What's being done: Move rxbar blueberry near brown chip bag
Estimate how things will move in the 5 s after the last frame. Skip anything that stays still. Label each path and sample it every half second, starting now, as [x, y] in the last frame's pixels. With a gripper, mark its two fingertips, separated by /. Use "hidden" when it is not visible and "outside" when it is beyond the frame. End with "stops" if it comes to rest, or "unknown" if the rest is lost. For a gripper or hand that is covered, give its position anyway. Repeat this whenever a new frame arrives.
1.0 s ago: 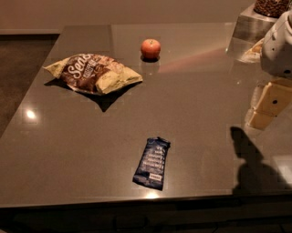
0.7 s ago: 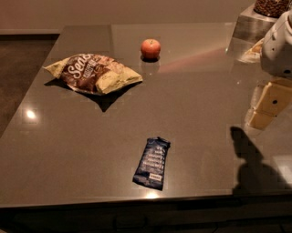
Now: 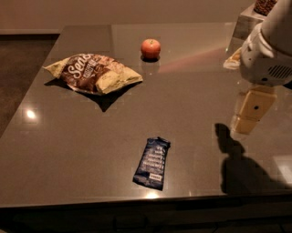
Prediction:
blue RXBAR snack bar: [152, 164] [152, 164] [152, 164] [152, 164] [152, 164] [152, 164] [152, 164] [150, 165] [144, 167] [146, 166] [146, 166]
robot gripper: [225, 66]/[238, 138] [201, 80]/[221, 146] [183, 91]/[209, 154] [168, 102]/[199, 162] [152, 113]/[189, 169] [144, 119]/[186, 175] [140, 126]/[180, 176] [141, 133]/[171, 171] [147, 139]/[161, 157] [152, 135]/[159, 142] [151, 125]/[154, 129]

